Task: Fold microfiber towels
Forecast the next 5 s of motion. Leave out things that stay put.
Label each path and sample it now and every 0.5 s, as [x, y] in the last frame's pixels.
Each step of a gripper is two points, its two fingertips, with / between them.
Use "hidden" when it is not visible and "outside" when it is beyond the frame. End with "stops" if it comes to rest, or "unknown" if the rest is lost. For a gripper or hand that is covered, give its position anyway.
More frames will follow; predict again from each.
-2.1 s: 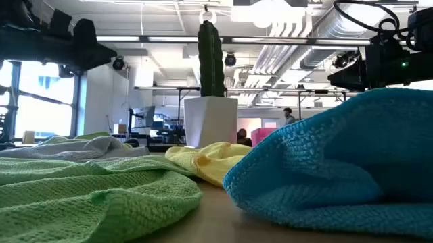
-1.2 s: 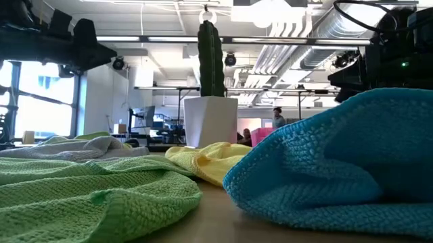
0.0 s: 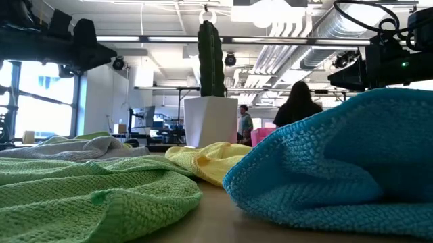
green towel: [87, 195] [87, 195] [87, 195] [87, 195] [87, 195] [87, 195] [87, 195] [83, 195] [73, 195] [64, 194] [67, 194]
blue towel: [348, 165] [348, 165] [348, 165] [348, 165] [348, 165] [348, 165] [348, 165] [348, 165] [348, 165] [348, 165] [380, 183]
robot's left gripper: [111, 55]/[116, 50] [111, 55]/[116, 50] [111, 55]/[116, 49] [118, 40]/[119, 31] outside outside outside [163, 59]/[156, 27] [48, 158]/[15, 141] outside outside
robot's right gripper: [327, 79]/[330, 84] [327, 79]/[330, 84] [327, 79]/[330, 84] [327, 79]/[330, 84] [327, 79]/[330, 84] [328, 77]/[332, 81] [337, 26]/[334, 35] outside/[341, 5] [306, 6]/[300, 19] [316, 33]/[303, 53] outside/[421, 128]

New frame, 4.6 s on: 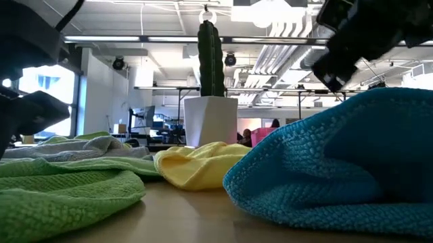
green towel: [62, 194] [68, 194] [74, 194] [74, 194] [58, 193] [45, 173] [41, 159] [35, 157] [35, 157] [29, 157] [30, 157]
blue towel: [348, 165] [388, 187] [428, 209] hidden hidden hidden hidden hidden hidden hidden hidden
blue towel: hidden hidden [383, 154] [383, 154] [383, 154] [385, 154] [398, 154] [416, 153] stops
gray towel: [78, 151] [78, 151] [78, 151] [78, 151] [78, 151] [81, 151] [83, 151] [83, 151] [83, 151] [46, 146] [45, 146]
robot's left gripper: outside outside [14, 165]/outside [85, 134]/[52, 125] outside outside outside [87, 65]/[72, 64] [103, 127]/[102, 130] [15, 130]/[7, 140] [88, 111]/[85, 110]
robot's right gripper: [329, 46]/[315, 68] outside outside outside [362, 76]/[354, 82] [345, 150]/[345, 149] outside outside [295, 74]/[293, 78] [283, 98]/[282, 100] [297, 97]/[293, 101]

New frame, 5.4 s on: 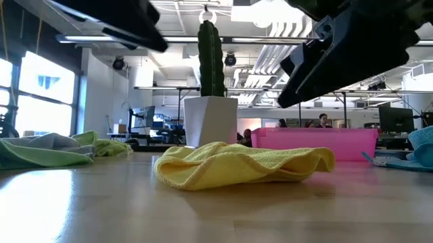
yellow towel: [239, 166] [244, 164] [249, 162] [254, 161] [247, 105] [227, 94] [212, 93] [206, 93] [202, 93] [199, 93] [202, 86]
robot's left gripper: [169, 40]/[156, 28] [203, 106]/[192, 101] [246, 177]/[245, 186] [258, 147]/[258, 147] outside outside outside outside outside outside outside
robot's right gripper: [301, 97]/[282, 104] [273, 115]/[255, 120] [327, 114]/[294, 121] [323, 122]/[295, 126] [256, 83]/[251, 82] [261, 101]/[259, 98] [277, 129]/[276, 126] [304, 160]/[301, 152] [312, 166]/[309, 161] [331, 171]/[331, 171] [335, 62]/[335, 62]

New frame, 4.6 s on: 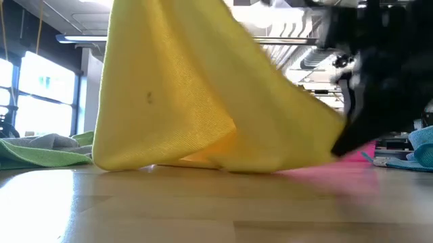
yellow towel: [199, 93] [203, 85] [201, 73] [206, 63] [204, 69] [214, 81] [236, 113] [232, 136] [221, 141] [218, 143] [214, 147]
robot's left gripper: outside outside outside outside outside [148, 4]/[148, 4] [130, 61]/[130, 61] [103, 79]/[103, 78] [126, 109]/[126, 109] [141, 101]/[141, 101] [145, 111]/[145, 111]
robot's right gripper: [333, 151]/[333, 151] [337, 49]/[337, 49] [307, 25]/[307, 25] outside [317, 10]/[317, 10] [294, 25]/[294, 25] [382, 93]/[382, 93] [383, 101]/[383, 101] [322, 111]/[322, 111] [305, 118]/[305, 118] [307, 132]/[307, 132]

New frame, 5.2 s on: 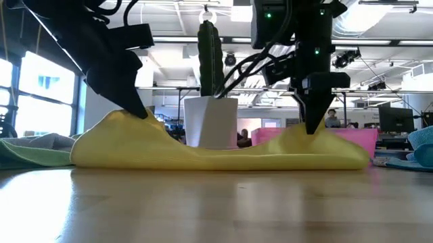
yellow towel: [213, 149] [204, 152] [217, 160] [214, 163] [212, 166] [210, 167] [210, 167] [210, 167] [210, 167] [212, 166] [230, 163]
robot's left gripper: [145, 112]/[145, 112] [140, 116]/[141, 117] [142, 113]/[144, 117] [122, 158]/[120, 163] [105, 158]/[100, 157] [118, 150]/[114, 148] [121, 152]/[119, 151] [121, 151]/[119, 152] [122, 151]/[119, 153] [121, 152]/[118, 153] [113, 156]/[108, 157]
robot's right gripper: [310, 134]/[308, 133] [311, 131]/[308, 129] [320, 163]/[319, 158] [339, 169]/[334, 162] [353, 147]/[352, 142] [355, 141]/[357, 138] [329, 133]/[337, 142] [330, 160]/[343, 168] [334, 161]/[342, 167] [339, 164]/[339, 165] [346, 161]/[346, 161]

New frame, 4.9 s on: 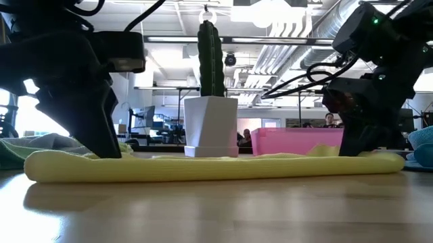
yellow towel: [214, 166] [292, 148] [286, 140] [279, 132] [258, 144] [254, 156] stops
robot's left gripper: [116, 155]/[111, 156] [113, 156]/[108, 157] [114, 155]/[110, 157] [119, 152]/[114, 154] [107, 152]/[97, 153] [94, 157]/[81, 157] [150, 114]/[142, 107] [188, 98]/[189, 90] [149, 145]/[166, 137] [142, 148]/[165, 134] [163, 170]/[189, 150]
robot's right gripper: [342, 165]/[342, 165] [360, 111]/[360, 111] [321, 89]/[321, 89] [253, 88]/[253, 88] [213, 120]/[213, 120] [201, 113]/[209, 119] [254, 80]/[254, 85] [303, 84]/[298, 85] [323, 81]/[317, 79] [332, 95]/[329, 98] [329, 91]/[326, 97]

